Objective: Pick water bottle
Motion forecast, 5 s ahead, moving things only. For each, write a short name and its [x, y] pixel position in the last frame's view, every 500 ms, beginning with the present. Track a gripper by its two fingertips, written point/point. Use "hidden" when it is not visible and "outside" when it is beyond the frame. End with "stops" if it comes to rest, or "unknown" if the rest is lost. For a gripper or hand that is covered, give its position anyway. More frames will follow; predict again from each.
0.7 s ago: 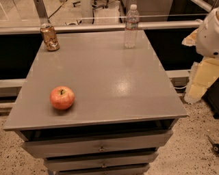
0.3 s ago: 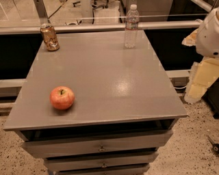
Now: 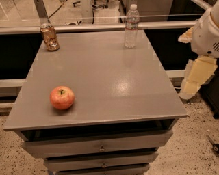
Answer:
clear plastic water bottle: [131, 27] [131, 27] [131, 27] [131, 27] [131, 27] [131, 27] [131, 27] [131, 27] [131, 27] [132, 26] [134, 23]
robot gripper: [184, 96]/[180, 40] [167, 78]/[170, 29] [158, 68]/[165, 24] [153, 62]/[163, 20] [148, 57]/[160, 17] [139, 53]/[154, 18] [129, 48]/[149, 20] [123, 44]/[144, 21] [123, 41]/[141, 22] [124, 36]/[136, 24] [127, 31]/[134, 23]

